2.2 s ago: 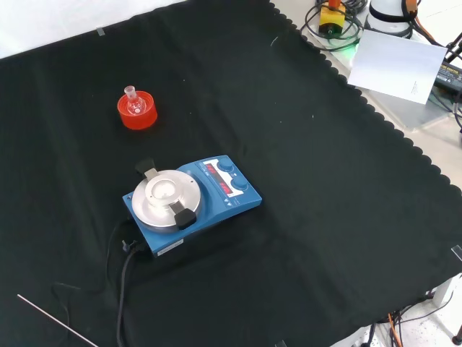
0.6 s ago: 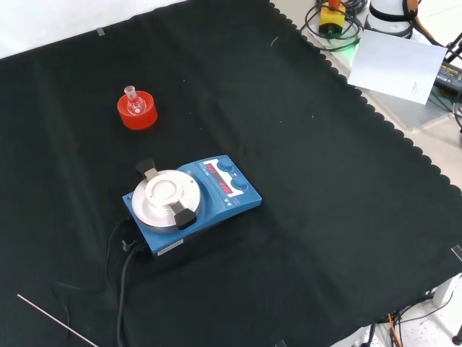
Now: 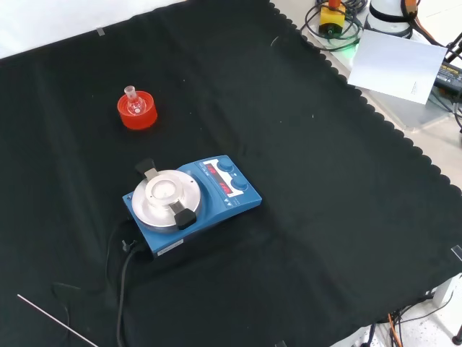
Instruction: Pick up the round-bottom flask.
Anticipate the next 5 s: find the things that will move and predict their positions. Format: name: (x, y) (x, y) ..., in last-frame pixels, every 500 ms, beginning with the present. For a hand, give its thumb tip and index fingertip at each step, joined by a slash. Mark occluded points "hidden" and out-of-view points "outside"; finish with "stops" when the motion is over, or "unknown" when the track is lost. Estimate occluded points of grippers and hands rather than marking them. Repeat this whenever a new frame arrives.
white five-fingered robot hand: outside outside outside outside (171, 27)/(131, 14) (162, 48)/(126, 36) (157, 61)/(123, 51) (151, 73)/(118, 62) (144, 74)/(113, 65) (142, 81)/(112, 73) (142, 88)/(112, 80)

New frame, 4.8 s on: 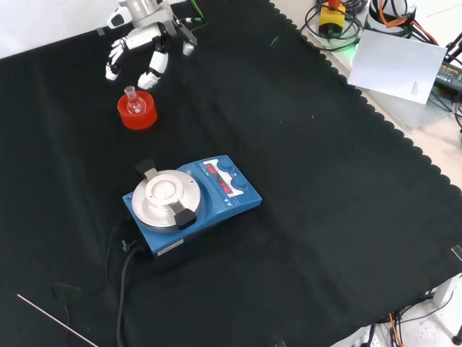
white five-fingered robot hand: (142, 85)/(112, 77) (143, 93)/(112, 85) (142, 97)/(112, 88) (140, 96)/(110, 87) (139, 96)/(109, 88) (140, 97)/(113, 90) (140, 97)/(117, 91) (139, 95)/(120, 90) (137, 95)/(119, 90) (136, 97)/(118, 92) (135, 95)/(128, 91)

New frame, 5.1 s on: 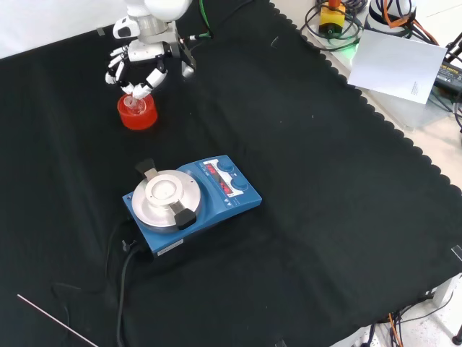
white five-fingered robot hand: (135, 95)/(130, 91) (134, 94)/(126, 90) (139, 101)/(120, 93) (142, 106)/(119, 97) (140, 106)/(124, 100) (134, 103)/(129, 100) (136, 106)/(118, 100) (137, 112)/(115, 107) (139, 116)/(119, 109) stops

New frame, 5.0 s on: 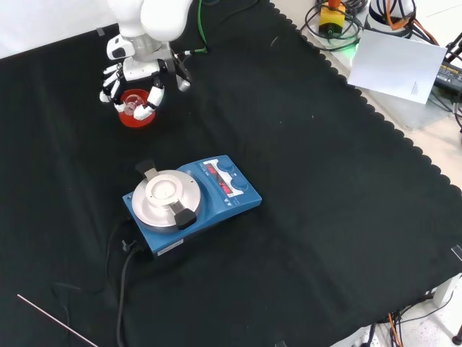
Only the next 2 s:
round-bottom glass flask: (134, 105) (134, 103) (134, 101) (134, 89) (134, 67)
white five-fingered robot hand: (136, 115)/(122, 110) (137, 111)/(123, 105) (137, 102)/(124, 95) (139, 86)/(125, 80) (140, 65)/(126, 57)

